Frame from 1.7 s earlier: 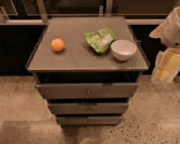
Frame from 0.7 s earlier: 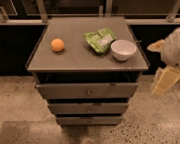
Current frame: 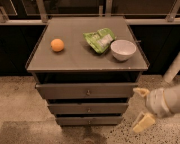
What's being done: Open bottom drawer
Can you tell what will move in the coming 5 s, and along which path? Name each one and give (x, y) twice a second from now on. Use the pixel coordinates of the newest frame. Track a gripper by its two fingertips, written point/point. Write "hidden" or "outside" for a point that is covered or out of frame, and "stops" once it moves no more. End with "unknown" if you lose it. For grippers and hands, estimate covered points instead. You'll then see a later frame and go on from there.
robot gripper with yellow fingers: (133, 89)/(134, 132) (132, 100)/(129, 137) (131, 107)/(125, 142) (125, 110)/(116, 141) (119, 112)/(109, 137) (118, 115)/(106, 141) (116, 117)/(103, 141) (115, 118)/(101, 141) (114, 119)/(99, 141) (112, 120)/(98, 141) (109, 119)/(94, 139)

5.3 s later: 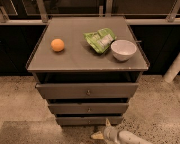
gray drawer with metal knob: (89, 120) (89, 120) (89, 120) (89, 120) (89, 120) (89, 121) (89, 123) (89, 123) (89, 124) (89, 125) (89, 127)
robot gripper with yellow fingers: (107, 118)/(91, 137) (106, 115)/(91, 131) (105, 114)/(90, 128) (104, 114)/(89, 128) (103, 114)/(88, 127) (103, 115)/(89, 131) (102, 117)/(91, 137) (104, 119)/(93, 138) (107, 120)/(95, 140) (108, 121)/(96, 141) (109, 124)/(99, 143)

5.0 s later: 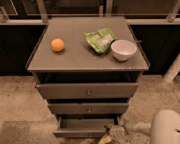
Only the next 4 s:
gray drawer with metal knob: (89, 127) (89, 127) (89, 127) (89, 127) (89, 127) (89, 127) (89, 128) (89, 129) (89, 130)
robot gripper with yellow fingers: (109, 124)/(99, 143) (110, 122)/(100, 141) (111, 120)/(100, 138) (110, 121)/(98, 139) (106, 123)/(96, 141) (106, 124)/(97, 142) (107, 127)/(98, 143) (108, 129)/(100, 143) (110, 131)/(101, 143)

